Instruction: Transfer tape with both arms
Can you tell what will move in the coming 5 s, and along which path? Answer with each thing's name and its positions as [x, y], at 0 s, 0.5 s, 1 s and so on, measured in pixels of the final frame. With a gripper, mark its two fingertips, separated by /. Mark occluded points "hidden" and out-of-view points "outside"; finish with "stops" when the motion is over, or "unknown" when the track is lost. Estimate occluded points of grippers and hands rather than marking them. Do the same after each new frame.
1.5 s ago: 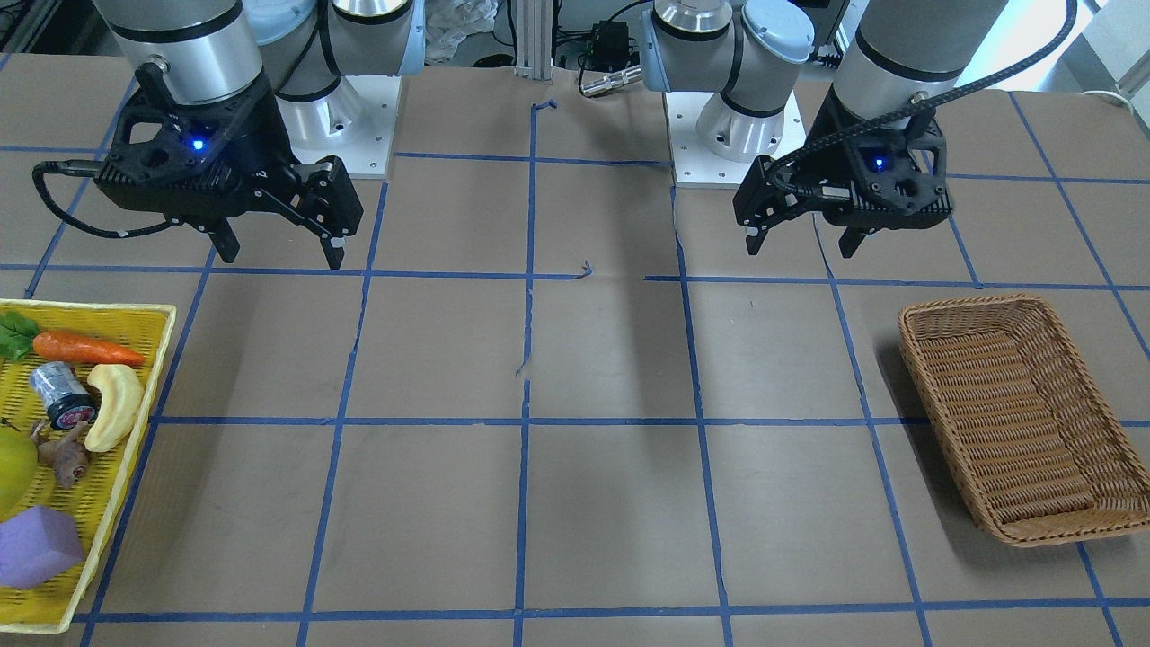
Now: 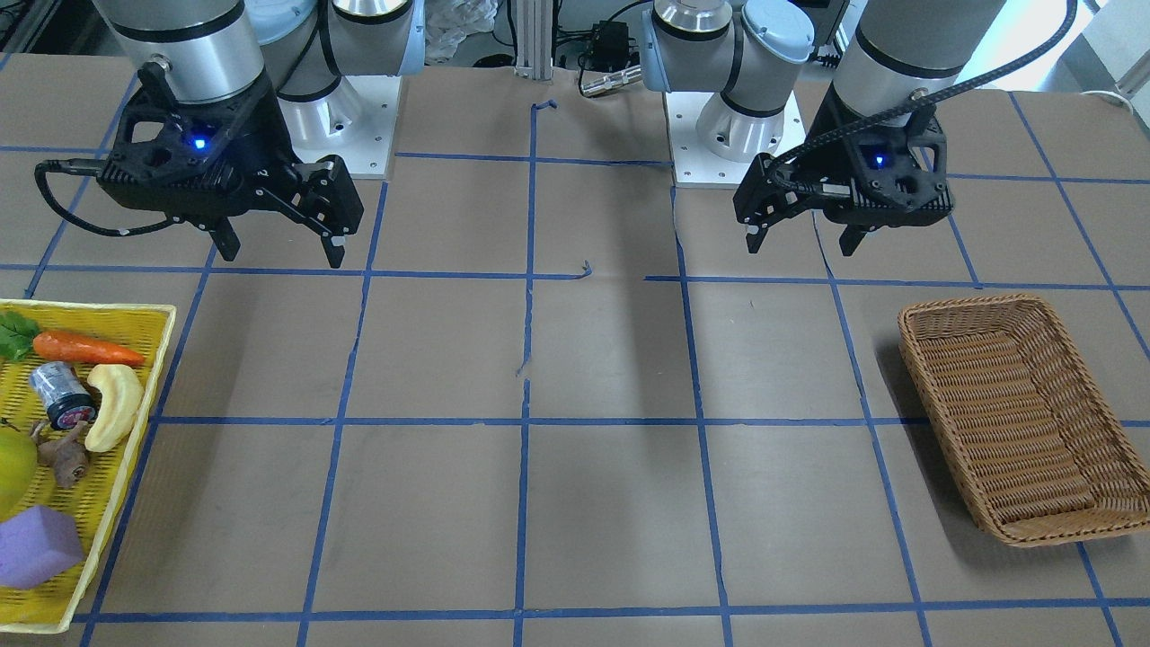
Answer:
robot's right gripper: [332, 259]/[235, 251] [332, 259]/[235, 252] [332, 259]/[235, 252] [331, 261]/[233, 254] [210, 293]/[101, 308] [7, 365]/outside outside [18, 450]/outside [3, 459]/outside outside [62, 512]/[38, 518]

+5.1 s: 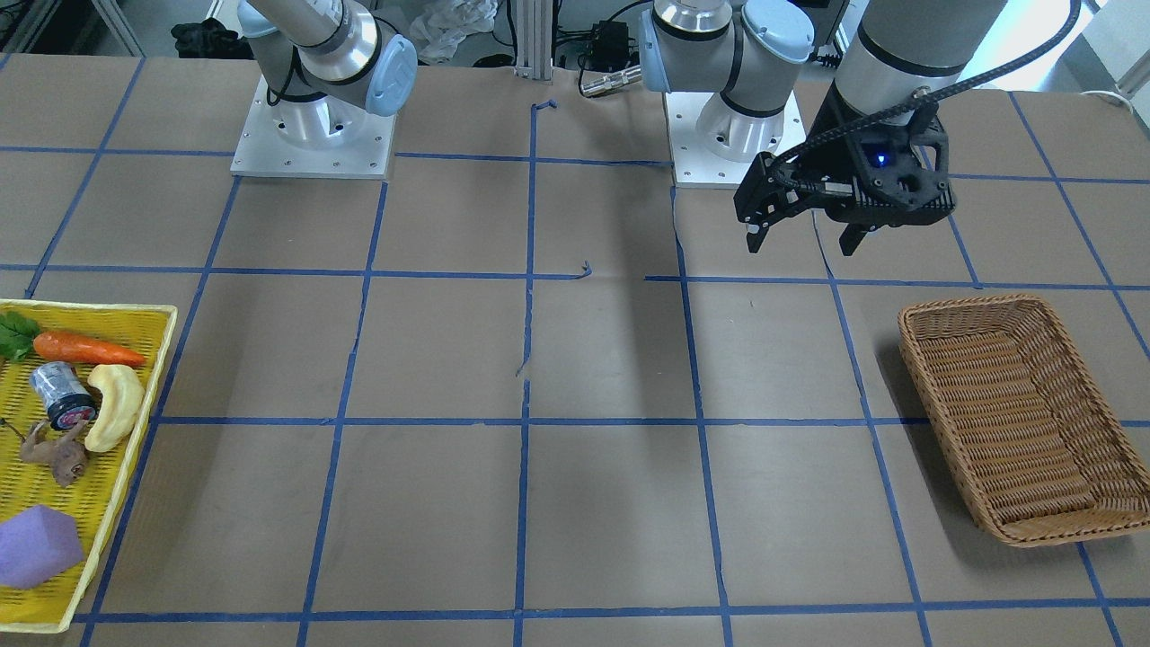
yellow tape roll: hidden hidden [445, 418] [522, 348] [516, 309] stops
robot's left gripper: [839, 250]/[754, 248] [840, 250]/[755, 248] [840, 251]/[756, 249] [840, 251]/[756, 249] [840, 251]/[755, 249] [840, 251]/[756, 249] [837, 250]/[752, 248] [810, 247]/[727, 248] [700, 238]/[623, 242] [639, 287]/[570, 288] [598, 316]/[537, 313]
robot's right gripper: [94, 512]/[70, 518] [340, 475]/[320, 478] [502, 405]/[485, 406] [565, 344]/[550, 343] [554, 306]/[540, 305] [564, 309]/[532, 308] [552, 325]/[484, 322] [418, 314]/[329, 315] [341, 278]/[236, 281] [321, 263]/[218, 266] [323, 240]/[223, 246]

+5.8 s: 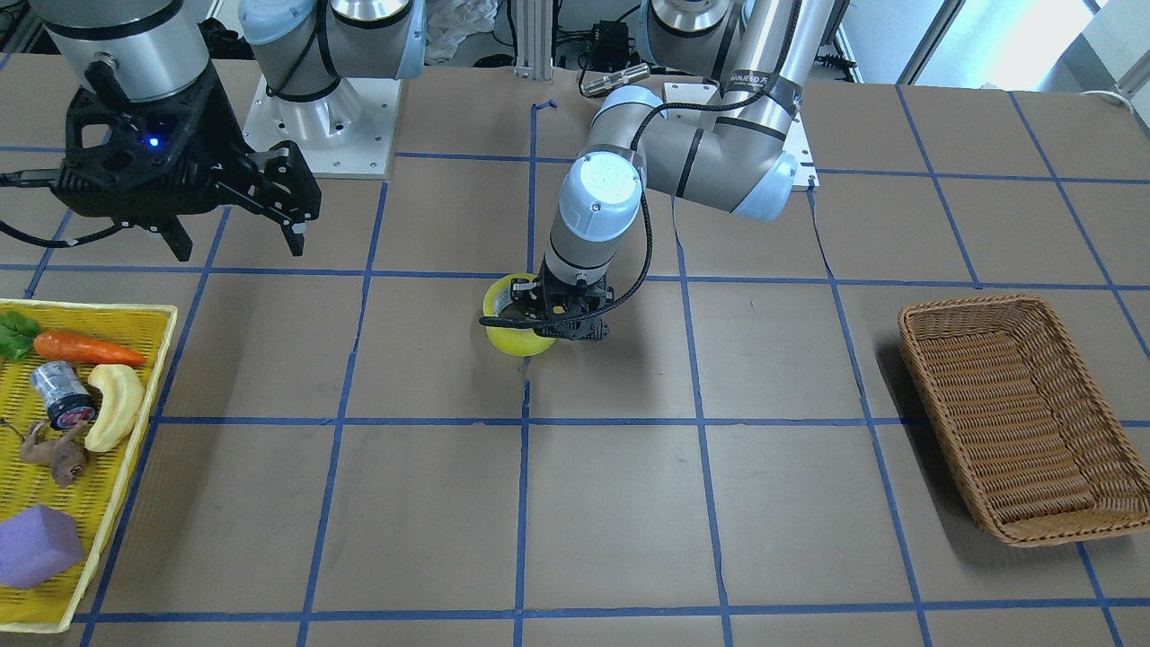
yellow tape roll: [521, 315] [640, 311] [759, 307] [860, 324] [941, 364] [1023, 404] [1010, 424] stops
robot's left gripper: [560, 323]/[540, 322] [561, 325]/[546, 323] [719, 308]/[702, 304] [977, 333]/[959, 329] [1083, 397]/[1066, 392] [1076, 420]/[1060, 415] [1099, 422]/[1041, 403] [1093, 384]/[1011, 366] [923, 300]/[839, 293] [795, 262]/[710, 260] [812, 259]/[726, 262]

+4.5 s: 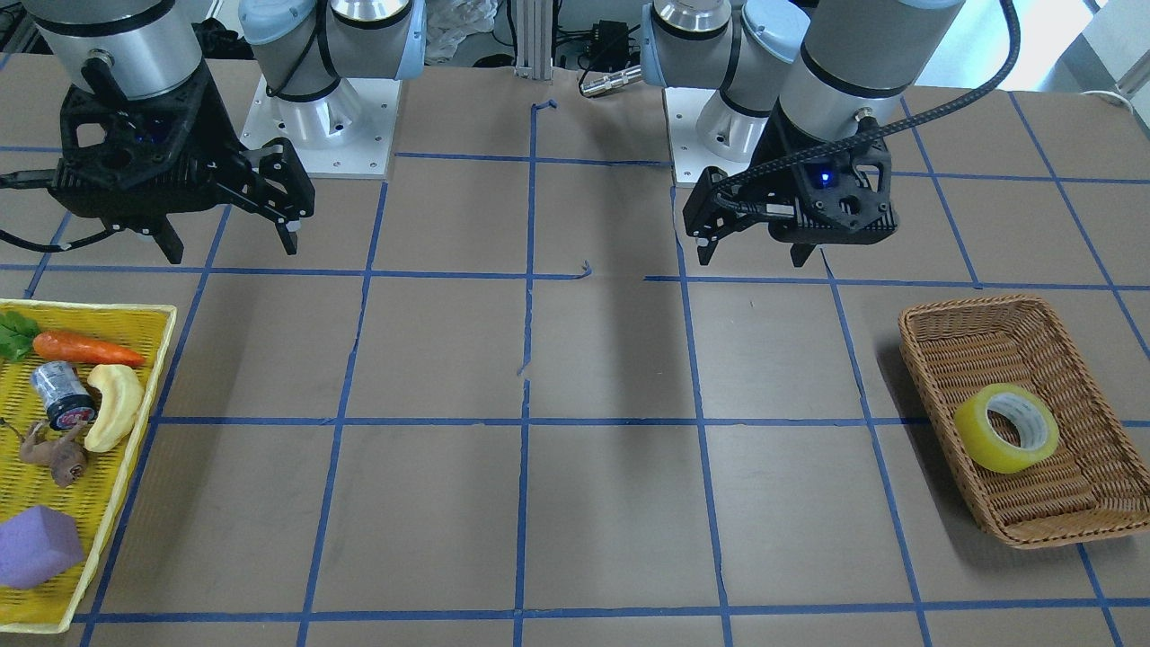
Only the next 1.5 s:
robot's left gripper: [795, 262]/[710, 260] [812, 259]/[726, 262] stops

